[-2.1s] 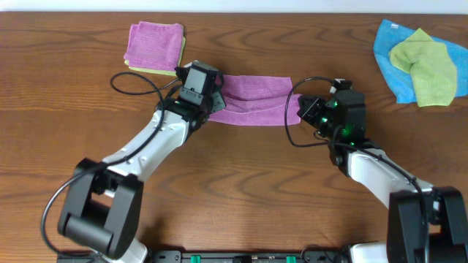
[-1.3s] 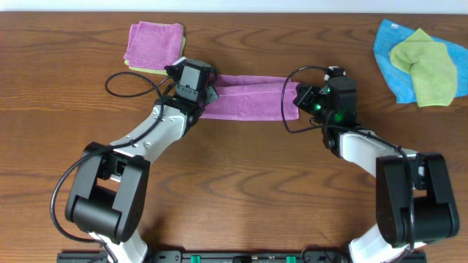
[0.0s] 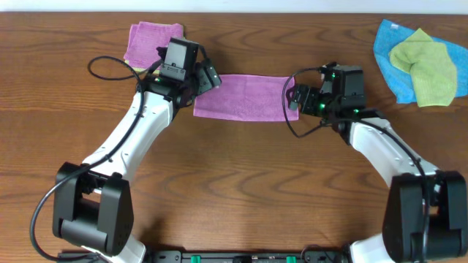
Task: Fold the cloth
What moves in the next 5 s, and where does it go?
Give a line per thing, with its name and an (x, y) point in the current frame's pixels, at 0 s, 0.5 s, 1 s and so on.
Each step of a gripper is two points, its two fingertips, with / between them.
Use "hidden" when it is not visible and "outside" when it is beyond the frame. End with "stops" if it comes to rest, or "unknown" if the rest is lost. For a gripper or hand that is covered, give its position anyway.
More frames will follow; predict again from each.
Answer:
purple cloth: (246, 98) (246, 98) (246, 98) (246, 98) (246, 98) (246, 98) (247, 96) (246, 94) (242, 92) (236, 91) (230, 90)
robot's left gripper: (189, 88)/(217, 74) (211, 98)/(235, 81) (211, 98)/(234, 81) (211, 98)/(234, 81) (211, 98)/(234, 81) (213, 99)/(235, 81) (213, 99)/(236, 82) (214, 99)/(236, 82) (196, 82)/(218, 62) (176, 91)/(203, 73) (155, 110)/(186, 94)
robot's right gripper: (287, 94)/(315, 100) (283, 94)/(311, 93) (277, 108)/(301, 105) (275, 101)/(299, 98) (266, 102)/(289, 100) (279, 104)/(280, 104) (284, 98)/(284, 98) (275, 98)/(275, 98) (271, 89)/(271, 89) (261, 94)/(261, 94) (251, 86)/(251, 86)

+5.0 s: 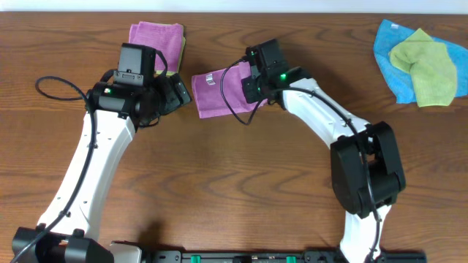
purple cloth: (230, 90) (223, 90) (219, 91) stops
robot's left gripper: (155, 110)/(186, 94) (152, 115)/(185, 99) (150, 124)/(183, 108) (150, 124)/(183, 109) (149, 127)/(183, 112) (151, 127)/(185, 112) (154, 123)/(187, 108) stops
robot's right gripper: (251, 86)/(251, 86) (245, 82)/(245, 82) (234, 90)/(234, 90) (217, 98)/(227, 94) (191, 104)/(221, 89) (210, 82)/(243, 71) (213, 75)/(238, 86) (220, 75)/(232, 84) (228, 83)/(230, 85) (212, 76)/(214, 78) (186, 78)/(209, 92)

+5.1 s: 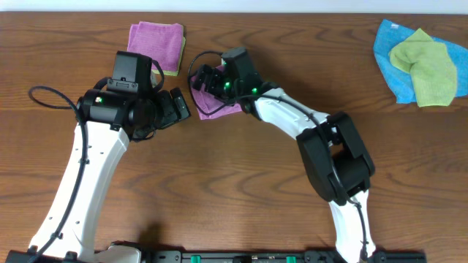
robot's left gripper: (154, 123)/(187, 108) (159, 129)/(192, 114) (188, 128)/(219, 118) (209, 125)/(233, 104) (213, 127)/(229, 98) (224, 118)/(233, 89) (222, 107)/(230, 76) (222, 119)/(232, 88) (223, 121)/(230, 91) (210, 110)/(212, 97) (211, 104)/(211, 103)
robot's right gripper: (189, 77)/(213, 90) (208, 79)/(238, 87) (237, 93)/(266, 89) (268, 82)/(298, 79) (289, 68)/(320, 67) (311, 64)/(342, 67) (310, 64)/(340, 66) (310, 63)/(340, 66) (311, 60)/(341, 63) (316, 60)/(346, 63) (316, 59)/(346, 63)

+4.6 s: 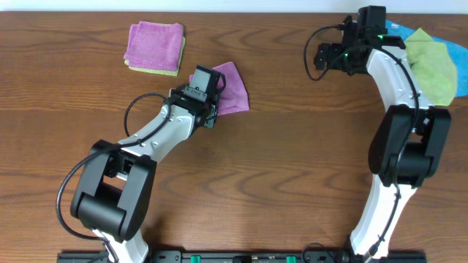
robot's left gripper: (210, 109)/(212, 97) (211, 104)/(211, 103) (208, 102)/(208, 102) (203, 102)/(203, 101) (198, 110)/(203, 102) (189, 118)/(206, 92) (177, 100)/(192, 71) (136, 105)/(152, 75) (137, 112)/(155, 82) (137, 114)/(155, 85) (137, 115)/(155, 87)
robot's right gripper: (316, 60)/(346, 63) (316, 59)/(346, 63) (316, 59)/(346, 63) (312, 59)/(341, 62) (296, 58)/(317, 62) (264, 72)/(267, 73) (245, 90)/(245, 90) (204, 118)/(204, 118) (197, 115)/(197, 115) (199, 107)/(199, 107) (202, 111)/(202, 111)

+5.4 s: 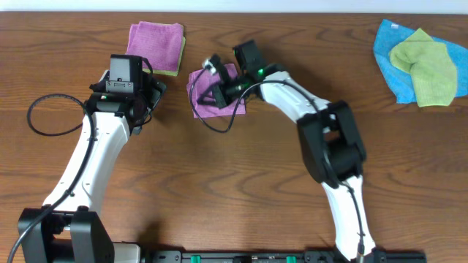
robot's left gripper: (137, 115)/(156, 87) (154, 102)/(173, 76) (163, 113)/(188, 94) (167, 117)/(194, 102) (170, 114)/(196, 100) (177, 117)/(204, 102) (204, 124)/(219, 94) (227, 137)/(232, 107) (212, 134)/(214, 104) (220, 106)/(219, 99) (217, 100)/(217, 99)
robot's right gripper: (197, 99)/(197, 99) (219, 79)/(219, 79) (333, 63)/(333, 63) (335, 150)/(365, 147) (319, 183)/(355, 184) (319, 187)/(354, 188) stops

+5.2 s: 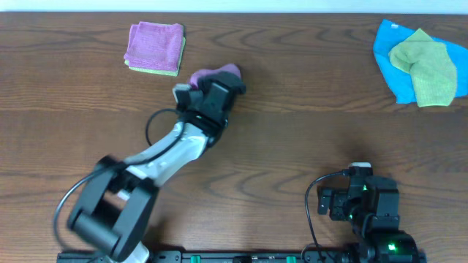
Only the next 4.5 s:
purple cloth: (214, 85) (176, 50) (138, 14) (143, 10) (153, 17) (157, 36) (154, 35) (152, 38) (153, 40) (154, 42)
robot's left gripper: (212, 73)/(212, 72) (182, 40)/(182, 40) (129, 0)/outside (145, 1)/(145, 0) outside (165, 24)/(166, 24) (149, 19)/(149, 19) (150, 32)/(152, 30) (151, 53)/(162, 25) (158, 87)/(163, 54)

